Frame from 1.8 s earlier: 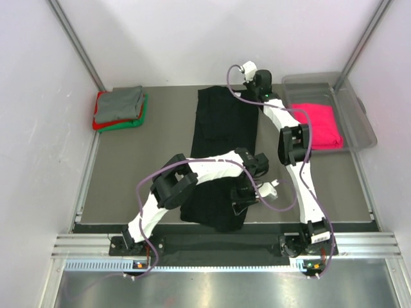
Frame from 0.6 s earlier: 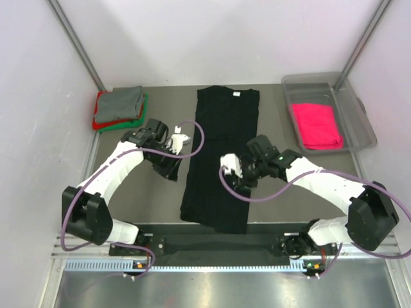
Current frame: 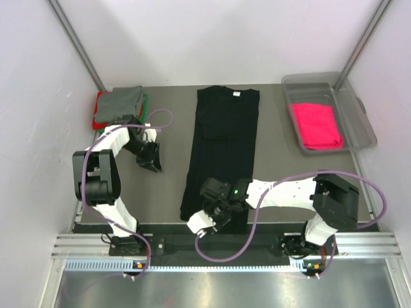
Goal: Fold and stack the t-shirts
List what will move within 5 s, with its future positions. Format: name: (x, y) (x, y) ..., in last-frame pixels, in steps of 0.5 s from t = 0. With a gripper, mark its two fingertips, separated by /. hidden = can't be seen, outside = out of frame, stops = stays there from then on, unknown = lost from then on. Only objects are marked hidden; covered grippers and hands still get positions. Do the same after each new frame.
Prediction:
robot's right gripper: (214, 225)/(209, 219) (209, 225)/(204, 219) (206, 223)/(204, 221) (206, 223)/(204, 220) (206, 220)/(204, 217) (201, 221)/(198, 216) (203, 220)/(200, 216) (205, 221)/(202, 217) (205, 220)/(203, 217) (204, 219)/(204, 219) (203, 222)/(203, 221)

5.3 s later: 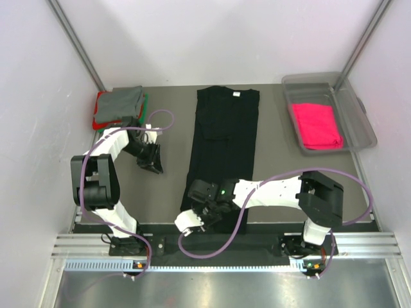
robot's right gripper: (205, 223)/(203, 220) (207, 224)/(205, 221) (206, 222)/(205, 221) (210, 222)/(209, 222) (214, 226)/(212, 222) (213, 225)/(211, 220) (211, 223)/(209, 220) (211, 220)/(210, 218) (211, 221)/(209, 218) (209, 221)/(208, 220) (210, 222)/(209, 221)

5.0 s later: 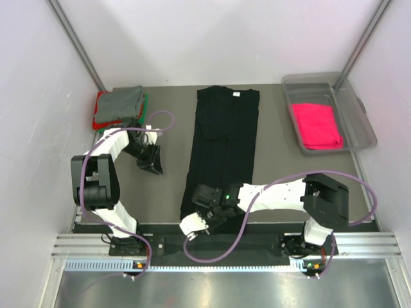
black t-shirt: (221, 160) (221, 160) (221, 160) (222, 160) (222, 160) (222, 160) (222, 160) (222, 160) (222, 159) (224, 136) (225, 130)
robot's left gripper: (160, 173)/(163, 173) (160, 173)/(163, 173) (160, 173)/(163, 173) (156, 174)/(162, 174) (167, 182)/(174, 179) (184, 195)/(192, 193) (183, 204)/(191, 202) (184, 209)/(190, 207) (188, 211)/(188, 211) (191, 172)/(191, 172) (197, 140)/(197, 140)
robot's right gripper: (210, 222)/(209, 221) (212, 224)/(211, 223) (214, 225)/(213, 224) (216, 223)/(210, 212) (245, 170)/(255, 163) (252, 213)/(262, 219) (240, 212)/(251, 218) (236, 217)/(246, 220) (242, 218)/(243, 218) (248, 175)/(249, 175) (246, 156)/(246, 156)

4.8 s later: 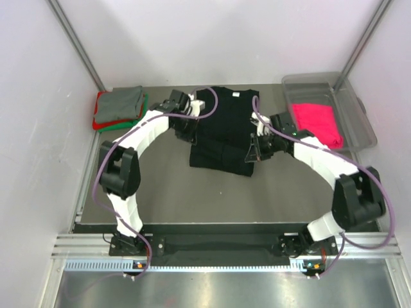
black t-shirt: (225, 131) (225, 129) (225, 126) (225, 125) (225, 125) (225, 125) (225, 125) (225, 125) (228, 123) (231, 133) (233, 140)
robot's left gripper: (195, 144)/(195, 144) (198, 141)/(198, 141) (197, 134)/(197, 134) (196, 128)/(198, 129) (173, 133)/(187, 133) (182, 157)/(192, 153) (190, 158)/(198, 154) (197, 157)/(197, 157) (196, 146)/(196, 146) (195, 140)/(195, 140) (202, 130)/(202, 130)
robot's right gripper: (246, 160)/(247, 160) (251, 145)/(251, 145) (249, 136)/(250, 136) (247, 132)/(252, 131) (251, 141)/(258, 140) (250, 158)/(258, 161) (246, 158)/(253, 163) (248, 161)/(250, 162) (255, 152)/(255, 152) (263, 150)/(263, 150) (268, 149)/(268, 149)

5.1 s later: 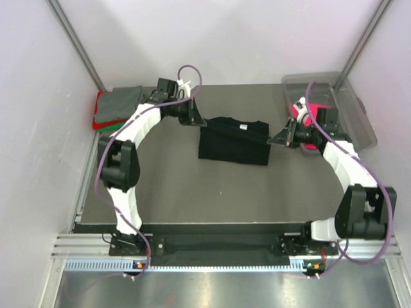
black t-shirt: (234, 141) (234, 139) (234, 134) (234, 132) (234, 132) (234, 132) (232, 131) (199, 122) (170, 114) (150, 106) (132, 97)
robot's left gripper: (205, 125)/(205, 125) (209, 120)/(209, 120) (207, 113)/(209, 113) (190, 114)/(202, 113) (193, 127)/(201, 122) (211, 133)/(217, 129) (213, 133)/(214, 133) (182, 118)/(183, 118) (151, 106)/(153, 107) (133, 90)/(135, 91) (122, 80)/(124, 81)
robot's right gripper: (269, 142)/(269, 142) (267, 131)/(267, 132) (266, 117)/(267, 118) (262, 116)/(269, 117) (248, 132)/(254, 132) (248, 132)/(253, 133) (256, 134)/(264, 131) (277, 152)/(294, 138) (280, 172)/(297, 158) stops

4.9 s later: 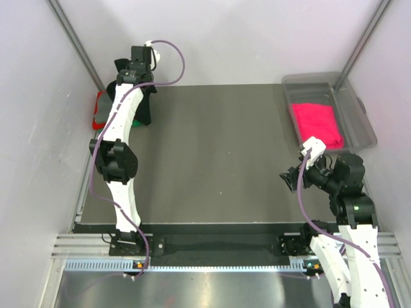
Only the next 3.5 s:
black t-shirt: (133, 98) (128, 96) (126, 100) (120, 102) (118, 103) stops
robot's left gripper: (123, 81)/(125, 82) (118, 79)/(119, 80) (109, 84)/(110, 85) (98, 91)/(99, 92) (86, 82)/(97, 88) (109, 71)/(127, 79) (137, 95)/(159, 102) (157, 121)/(177, 129)
robot's right gripper: (281, 173)/(299, 158) (281, 173)/(299, 158) (281, 173)/(300, 158) (282, 172)/(302, 157) (282, 172)/(302, 157) (283, 173)/(304, 157) (281, 165)/(302, 153) (268, 131)/(289, 125)

